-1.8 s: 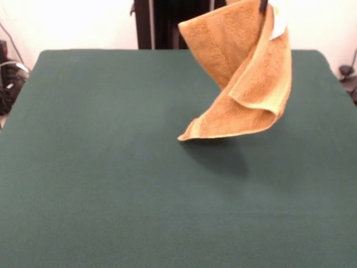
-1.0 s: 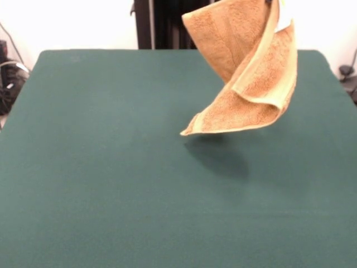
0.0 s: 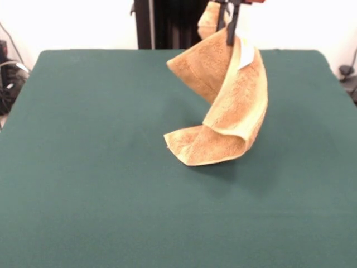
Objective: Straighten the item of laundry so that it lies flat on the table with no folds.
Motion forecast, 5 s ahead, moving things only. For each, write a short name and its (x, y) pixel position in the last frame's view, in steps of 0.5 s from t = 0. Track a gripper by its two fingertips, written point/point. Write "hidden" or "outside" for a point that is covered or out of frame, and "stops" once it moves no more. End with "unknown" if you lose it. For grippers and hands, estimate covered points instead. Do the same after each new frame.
orange towel: (226, 95) (227, 102) (230, 105) (230, 108) (226, 109) (225, 108) (225, 109) (224, 109) (220, 110) (213, 108) (204, 105)
gripper: (225, 43)/(225, 43) (226, 52)/(226, 52) (233, 58)/(233, 58) (232, 60)/(232, 60) (221, 60)/(221, 60) (221, 60)/(221, 60) (221, 60)/(221, 60) (221, 62)/(221, 62) (211, 64)/(211, 64) (203, 72)/(203, 72) (187, 74)/(187, 74)

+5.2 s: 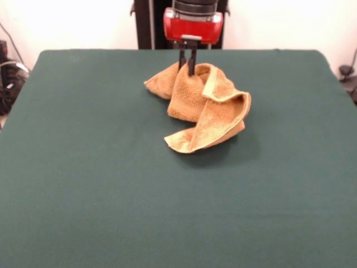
orange towel: (201, 104) (203, 106) (202, 108) (197, 113) (192, 118) (191, 119) (192, 116) (191, 115) (189, 125) stops
gripper: (187, 74)/(187, 74) (188, 75)/(188, 75) (190, 80)/(190, 80) (180, 90)/(180, 90) (175, 99)/(175, 99) (171, 104)/(171, 104) (174, 98)/(174, 98) (188, 83)/(185, 83) (197, 80)/(173, 76) (192, 78)/(169, 74) (194, 79)/(170, 75)

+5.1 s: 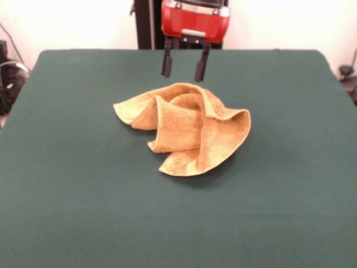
gripper: (195, 80)/(172, 76) (199, 81)/(175, 77) (206, 82)/(182, 79) (217, 84)/(193, 82) (223, 86)/(199, 84) (223, 88)/(199, 86) (221, 97)/(198, 95) (220, 104)/(198, 103) (209, 107)/(209, 107) (210, 107)/(210, 107) (216, 107)/(216, 107)

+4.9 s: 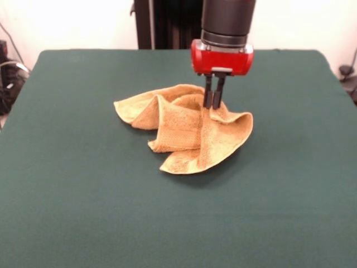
orange towel: (189, 125) (190, 126) (192, 127) (197, 127) (199, 125) (197, 123) (197, 123) (198, 123) (198, 122) (199, 122) (202, 120)
gripper: (213, 107)/(213, 107) (218, 106)/(218, 106) (224, 100)/(224, 100) (241, 95)/(241, 95) (247, 92)/(247, 92) (240, 96)/(240, 96) (239, 92)/(239, 92) (242, 90)/(242, 90) (245, 88)/(245, 88) (250, 86)/(250, 86) (260, 84)/(260, 84)

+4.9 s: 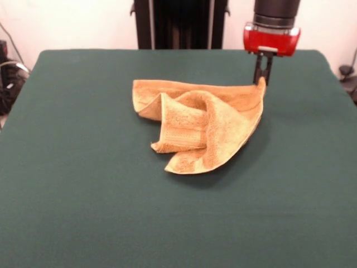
orange towel: (201, 120) (210, 116) (213, 114) (222, 111) (227, 109) (228, 108) (232, 106) (234, 107) (230, 111) stops
gripper: (259, 84)/(259, 84) (272, 82)/(272, 82) (277, 82)/(277, 82) (287, 80)/(287, 80) (294, 78)/(294, 78) (295, 78)/(295, 78) (300, 75)/(300, 75) (306, 74)/(304, 73) (316, 77)/(295, 72) (306, 82)/(286, 77) (274, 91)/(255, 85)

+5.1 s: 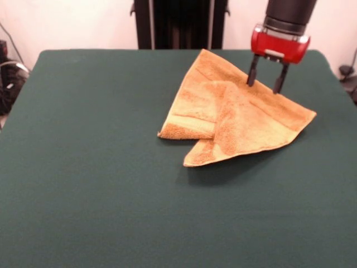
gripper: (272, 92)/(253, 86) (271, 96)/(251, 90) (272, 104)/(252, 98) (257, 109)/(236, 103) (241, 110)/(221, 104) (247, 112)/(226, 107) (249, 114)/(228, 109) (242, 118)/(221, 115) (245, 111)/(223, 108) (245, 106)/(223, 104) (230, 107)/(208, 105)

